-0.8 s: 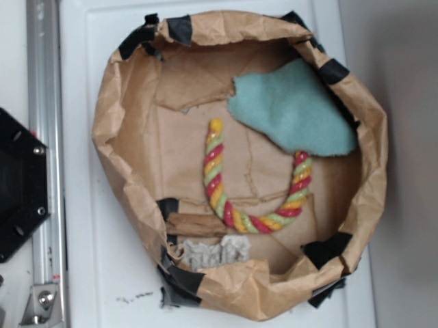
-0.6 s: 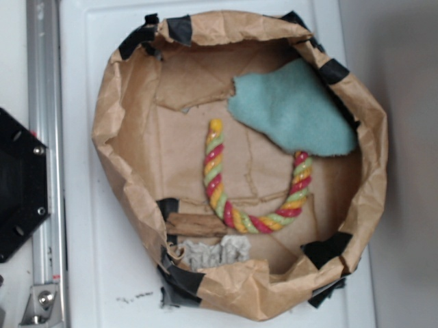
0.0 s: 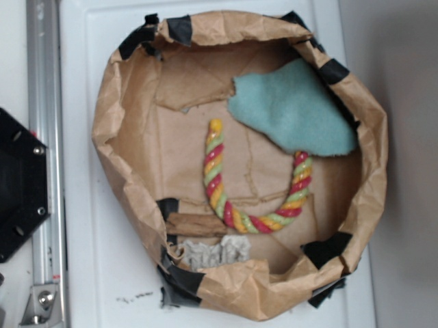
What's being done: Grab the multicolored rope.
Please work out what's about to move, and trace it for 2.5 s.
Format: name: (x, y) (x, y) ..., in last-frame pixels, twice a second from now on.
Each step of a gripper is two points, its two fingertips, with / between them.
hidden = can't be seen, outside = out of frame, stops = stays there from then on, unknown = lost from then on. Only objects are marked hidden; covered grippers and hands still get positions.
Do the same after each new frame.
black robot gripper: outside outside (254, 171)/(222, 131) (301, 232)/(270, 175) (307, 264)/(279, 204) (302, 251)/(272, 191)

